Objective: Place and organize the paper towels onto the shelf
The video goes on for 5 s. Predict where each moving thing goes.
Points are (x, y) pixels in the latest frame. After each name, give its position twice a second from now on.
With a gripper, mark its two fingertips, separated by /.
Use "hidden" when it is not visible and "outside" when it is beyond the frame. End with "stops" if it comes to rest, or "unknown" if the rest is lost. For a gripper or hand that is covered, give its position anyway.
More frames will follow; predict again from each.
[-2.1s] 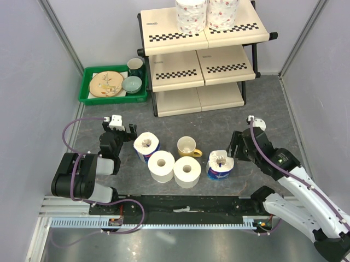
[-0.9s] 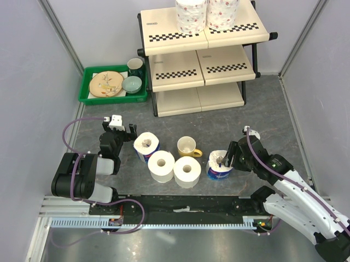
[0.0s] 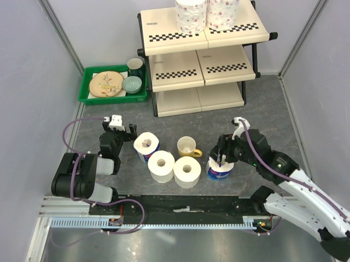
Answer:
plain white paper roll: (161, 166) (161, 166) (161, 166) (161, 166) (165, 155) (179, 112) (192, 75) (191, 67) (190, 65) (187, 62) (186, 61)
robot's right gripper: (208, 153)/(220, 151) (172, 159)/(182, 152) (162, 161)/(174, 151) (162, 162)/(174, 153) (167, 155)/(174, 150) (184, 108)/(194, 105) (199, 70)/(209, 70) (198, 62)/(207, 62) (196, 61)/(205, 61) (191, 57)/(207, 57) (206, 73)/(223, 73)

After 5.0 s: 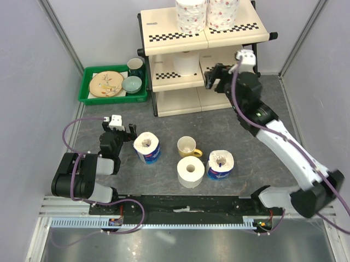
plain white paper roll: (190, 172) (190, 172) (190, 172) (190, 172) (190, 172) (190, 172) (190, 172) (195, 153) (217, 103) (221, 82) (216, 64)
blue-wrapped paper roll: (147, 148) (147, 148) (147, 148) (147, 148) (152, 150) (164, 158) stops
robot's left gripper: (118, 124)/(135, 125) (112, 119)/(130, 119) (104, 119)/(120, 112) (114, 137)/(129, 130) (130, 146)/(141, 138) (143, 150)/(155, 144) (143, 147)/(156, 140) (134, 137)/(149, 131) (134, 139)/(149, 137) (140, 138)/(155, 140) (143, 138)/(157, 143)
robot's right gripper: (206, 73)/(223, 73) (213, 126)/(228, 125) (197, 147)/(209, 144) (184, 166)/(199, 160) (190, 165)/(204, 162) (193, 169)/(207, 167) (194, 168)/(201, 167) (202, 148)/(209, 148) (225, 101)/(234, 102) (228, 81)/(235, 83) (225, 61)/(232, 62)

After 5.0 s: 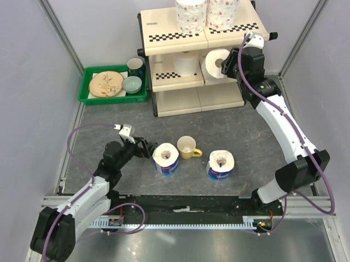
plain white paper roll: (216, 64) (214, 62) (212, 60) (213, 58) (217, 56) stops
robot's right gripper: (225, 63)/(232, 65) (222, 59)/(229, 60) (220, 57)/(227, 59) (217, 52)/(228, 55) (217, 59)/(229, 62) (230, 66)/(242, 72) (235, 60)/(241, 67) (234, 49)/(239, 56) (232, 42)/(236, 50) (225, 35)/(230, 44) (224, 36)/(228, 45)

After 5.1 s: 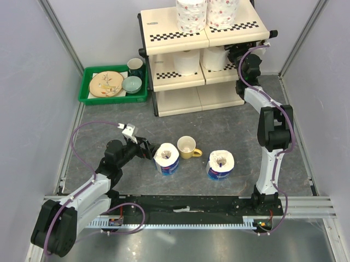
robot's right gripper: (223, 36)/(227, 45) (221, 37)/(225, 45) (219, 39)/(223, 46) (227, 39)/(233, 47) (235, 66)/(244, 74) (236, 123)/(252, 130) (228, 151)/(243, 156) (195, 141)/(210, 139) (171, 151)/(185, 149) (166, 152)/(180, 152) (170, 154)/(178, 154)

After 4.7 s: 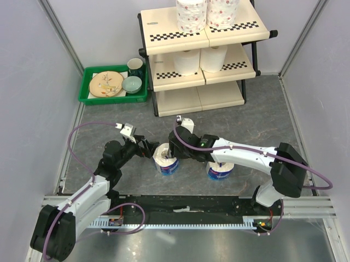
blue-wrapped paper roll: (166, 159) (168, 157) (182, 136) (196, 113) (198, 106) (194, 102) (191, 97) (190, 93) (190, 92) stops
robot's right gripper: (169, 153)/(179, 153) (171, 154)/(177, 153) (187, 135)/(193, 134) (210, 107)/(216, 108) (204, 103)/(210, 104) (200, 99)/(205, 101) (198, 94)/(202, 96) (196, 89)/(201, 91) (195, 89)/(202, 92) (195, 90)/(203, 94) (190, 92)/(200, 95)

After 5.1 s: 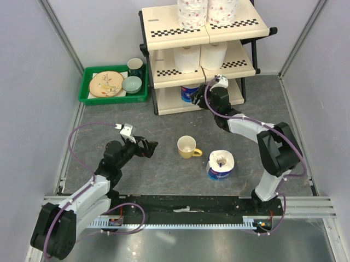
blue-wrapped paper roll: (220, 165) (220, 165) (220, 165) (220, 165) (219, 164) (217, 163) (221, 141) (218, 115) (210, 97) (210, 90) (211, 88)
robot's right gripper: (191, 95)/(201, 98) (204, 115)/(218, 117) (231, 154)/(246, 159) (226, 163)/(241, 168) (222, 162)/(234, 166) (223, 159)/(229, 162) (230, 143)/(236, 144) (224, 112)/(229, 114) (215, 94)/(220, 96) (217, 87)/(222, 90) (218, 87)/(222, 90)

